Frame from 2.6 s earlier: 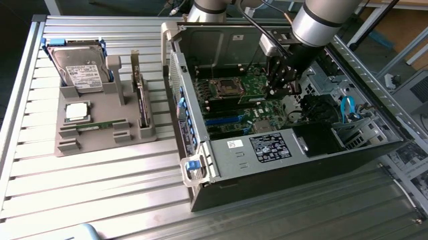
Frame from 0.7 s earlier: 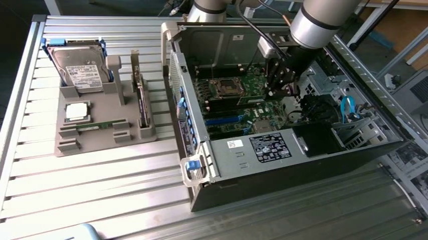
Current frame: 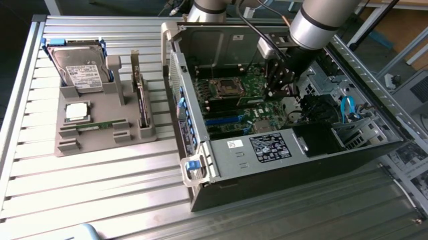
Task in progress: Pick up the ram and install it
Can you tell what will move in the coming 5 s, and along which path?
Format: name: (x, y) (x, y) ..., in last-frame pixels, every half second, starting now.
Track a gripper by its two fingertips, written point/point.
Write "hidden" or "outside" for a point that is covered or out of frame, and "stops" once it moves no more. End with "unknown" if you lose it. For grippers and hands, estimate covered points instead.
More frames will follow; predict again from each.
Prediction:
green RAM stick: (261, 99) (260, 99) (260, 99) (258, 99) (257, 99) (253, 100) (250, 100) (247, 100) (244, 99) (241, 99) (238, 97)
gripper: (267, 98)/(267, 99) (267, 98)/(267, 99) (266, 99)/(266, 99) (264, 98)/(265, 99) (262, 98)/(263, 99) (260, 99)/(260, 99) (256, 99)/(256, 100) (252, 100)/(252, 100) (249, 99)/(249, 100) (246, 97)/(246, 98) (244, 96)/(244, 97)

